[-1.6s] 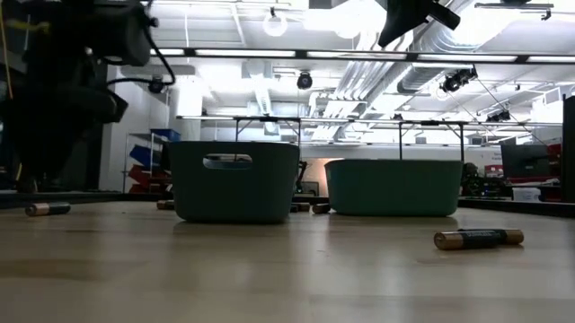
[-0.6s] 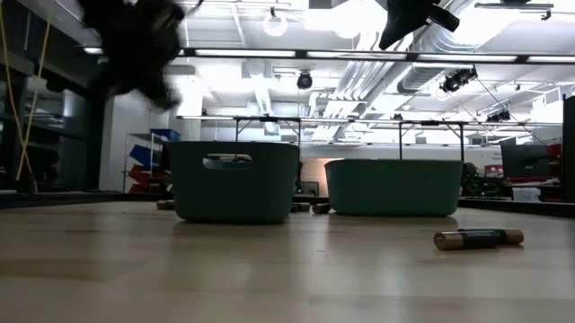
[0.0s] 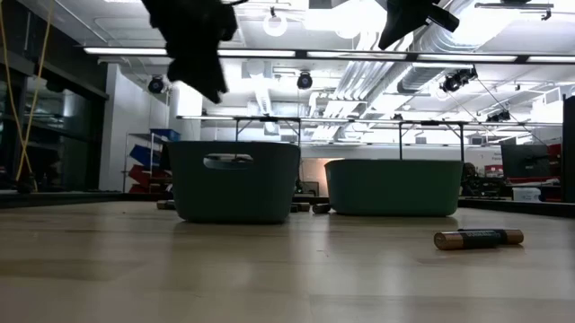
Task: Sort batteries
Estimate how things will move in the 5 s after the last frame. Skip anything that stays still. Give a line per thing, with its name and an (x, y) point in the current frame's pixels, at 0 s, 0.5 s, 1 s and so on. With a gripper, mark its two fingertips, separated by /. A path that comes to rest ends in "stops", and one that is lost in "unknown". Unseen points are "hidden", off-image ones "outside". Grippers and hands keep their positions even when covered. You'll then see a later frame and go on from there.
black and copper battery: (169, 205) (169, 205) (169, 205) hidden hidden (220, 113) hidden hidden hidden hidden hidden
silver battery: hidden hidden hidden hidden (175, 205) (175, 205) (175, 205) (175, 205) (217, 127) (325, 112) hidden
robot's left gripper: (218, 104)/(224, 95) (176, 172)/(168, 178) (178, 193)/(169, 196) (169, 213)/(158, 216) (184, 155)/(183, 154) (224, 124)/(222, 120) (188, 162)/(179, 163) (184, 210)/(175, 214) (220, 130)/(221, 130) (327, 113)/(328, 113) (349, 111)/(356, 110)

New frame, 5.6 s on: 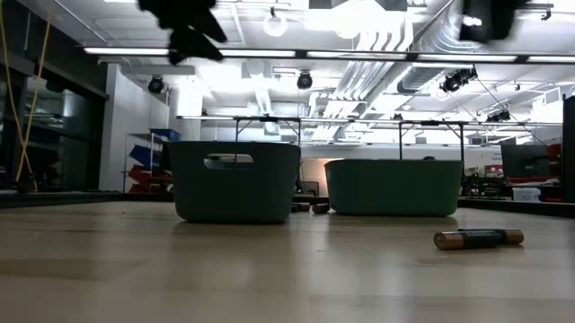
black and copper battery: (491, 237) (491, 237) (452, 225) (303, 110) hidden hidden hidden hidden hidden hidden hidden
black and copper battery: (466, 240) (466, 240) (466, 240) (466, 240) (466, 240) (466, 240) (448, 221) (374, 145) hidden hidden hidden
robot's left gripper: (223, 60)/(226, 44) (196, 41)/(200, 27) (194, 36)/(198, 21) (178, 2)/outside (177, 10)/outside (183, 20)/(188, 7) (184, 20)/(188, 7) (185, 18)/(189, 6) (190, 27)/(196, 15) (203, 46)/(209, 36) (209, 42)/(214, 30)
robot's right gripper: (494, 41)/(493, 46) (570, 239)/(520, 231) (475, 251)/(473, 250) (301, 93)/(301, 93) (305, 75)/(310, 98) (474, 164)/(436, 172) (488, 271)/(459, 263) (337, 123)/(337, 124) (261, 103)/(267, 110) (352, 148)/(353, 148) (437, 181)/(437, 181)

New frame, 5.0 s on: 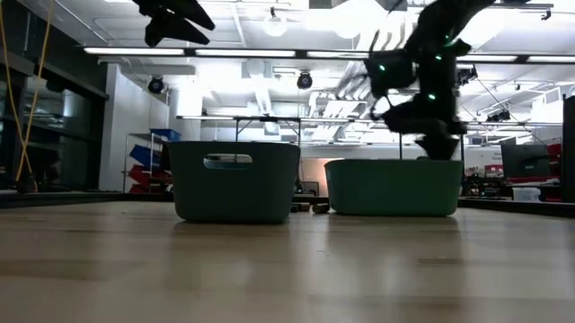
green plastic bin: (394, 188) (427, 188) (427, 188) (427, 188) (427, 188) (427, 188) (427, 188) (427, 188) (427, 188) (427, 188) (446, 188)
robot's left gripper: (209, 42)/(214, 30) (210, 40)/(215, 29) (209, 44)/(215, 35) (189, 158)/(198, 158) (189, 199)/(198, 201) (199, 185)/(201, 185) (246, 107)/(247, 105) (240, 112)/(244, 100) (201, 44)/(208, 30) (190, 44)/(198, 32) (188, 47)/(196, 35)
robot's right gripper: (437, 181)/(437, 181) (472, 163)/(472, 163) (337, 94)/(337, 94) (314, 43)/(314, 43) (319, 40)/(319, 40) (320, 39)/(320, 39) (328, 41)/(328, 41) (316, 59)/(319, 64) (304, 159)/(315, 165) (316, 179)/(325, 182) (365, 188)/(364, 185)

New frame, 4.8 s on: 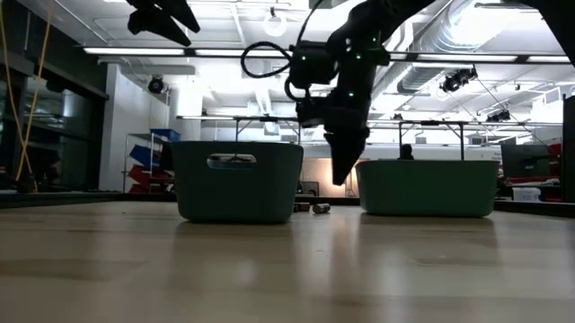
green plastic bin: (427, 188) (475, 188) (479, 189) stops
black and copper battery: (322, 208) (322, 208) (322, 208) (324, 208) (329, 209) (348, 151) (312, 105) hidden hidden hidden hidden
black and copper battery: (299, 207) (299, 207) (299, 207) (299, 207) (299, 207) (299, 207) (299, 207) (299, 207) (299, 207) (299, 207) (314, 175)
robot's right gripper: (336, 185)/(339, 185) (398, 182)/(396, 177) (333, 185)/(329, 182) (325, 208)/(316, 203) (338, 226)/(330, 223) (358, 145)/(358, 145) (308, 104)/(309, 105) (263, 102)/(270, 113) (306, 176)/(306, 175) (299, 213)/(296, 210) (326, 177)/(326, 177)

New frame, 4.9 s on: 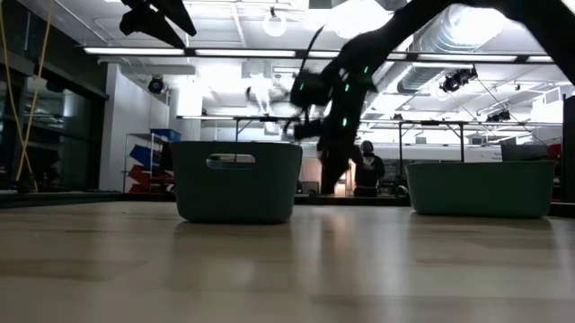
grey plastic bin: (235, 182) (235, 182) (235, 182) (221, 181) (205, 181) (190, 181) stops
black and copper battery: (323, 191) (282, 111) hidden hidden hidden hidden hidden hidden hidden hidden hidden
black and copper battery: hidden hidden hidden hidden (279, 209) (279, 209) (282, 209) (277, 185) (234, 115) hidden hidden
robot's left gripper: (185, 48)/(195, 36) (193, 55)/(204, 45) (212, 68)/(220, 55) (246, 156)/(247, 156) (166, 183)/(166, 183) (163, 134)/(163, 134) (163, 37)/(163, 37) outside outside (166, 26)/(166, 26) (114, 113)/(114, 113)
robot's right gripper: (323, 198)/(323, 197) (287, 112)/(287, 114) (290, 114)/(294, 125) (356, 66)/(356, 67) (352, 60)/(352, 60) (278, 135)/(280, 137) (280, 213)/(285, 211) (292, 191)/(292, 191) (225, 120)/(228, 126) (293, 130)/(299, 136) (433, 149)/(433, 149)

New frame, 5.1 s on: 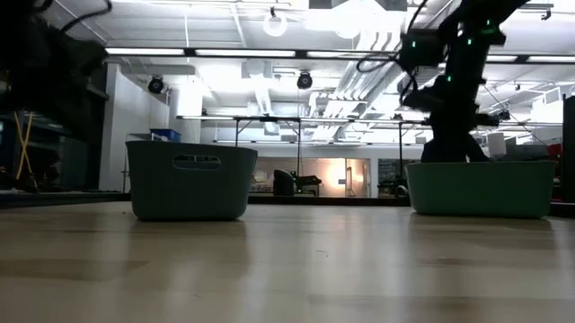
grey plastic bin: (190, 181) (190, 181) (200, 181) (218, 181) (223, 181) (227, 182) stops
green plastic bin: (481, 189) (473, 189) (419, 188) (374, 185) (368, 179) (368, 180) (372, 187) stops
robot's left gripper: (94, 135)/(94, 135) (112, 183)/(112, 183) (169, 180)/(169, 180) (196, 186)/(196, 186) (205, 170)/(205, 170) (206, 168)/(206, 168) (205, 167)/(205, 167) (211, 61)/(211, 61) (174, 11)/(174, 11) (156, 43)/(156, 43) (157, 57)/(157, 57)
robot's right gripper: (439, 160)/(439, 160) (407, 191)/(407, 191) (362, 189)/(362, 189) (319, 195)/(319, 195) (292, 165)/(292, 165) (299, 170)/(299, 170) (305, 164)/(305, 164) (353, 89)/(353, 89) (386, 11)/(386, 11) (422, 18)/(422, 18) (423, 34)/(423, 34)

